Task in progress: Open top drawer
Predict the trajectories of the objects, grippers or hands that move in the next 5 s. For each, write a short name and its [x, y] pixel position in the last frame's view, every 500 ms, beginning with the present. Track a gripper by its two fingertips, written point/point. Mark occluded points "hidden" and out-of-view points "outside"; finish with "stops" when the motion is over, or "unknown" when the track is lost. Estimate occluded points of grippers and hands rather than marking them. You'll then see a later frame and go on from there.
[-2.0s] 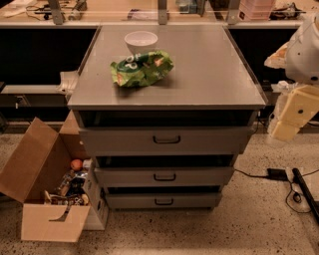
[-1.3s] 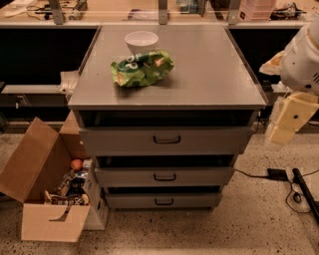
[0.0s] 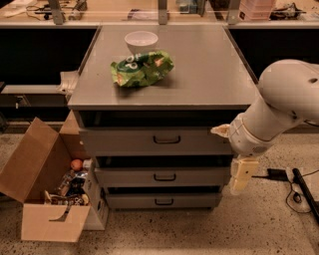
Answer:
grey drawer: [165, 111] [165, 111] [165, 111] [165, 111] [165, 111] [165, 112] [165, 113] [165, 120] [166, 127] stops
robot gripper: [211, 130]/[234, 194] [208, 126]/[228, 185] [206, 121]/[223, 177] [206, 119]/[220, 172] [205, 120]/[216, 169] [205, 123]/[212, 163] [205, 127]/[208, 157] [207, 136]/[210, 160] [208, 146]/[211, 163] [208, 146]/[212, 164] [208, 147]/[212, 166]

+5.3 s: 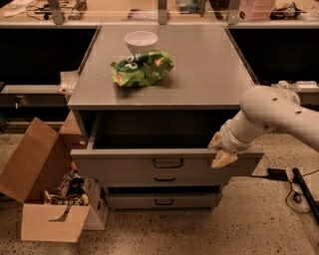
grey drawer: [166, 127] [166, 127] [166, 127] [166, 128] [166, 131] [167, 144] [167, 148] [167, 150] [167, 154] stops
robot gripper: [208, 147]/[212, 167] [208, 133]/[220, 178] [207, 133]/[226, 187] [209, 141]/[231, 193] [209, 149]/[232, 197] [218, 166]/[230, 194] [222, 172]/[230, 192] [224, 174]/[231, 193] [226, 180]/[233, 199] [226, 180]/[233, 199] [227, 182]/[236, 205]

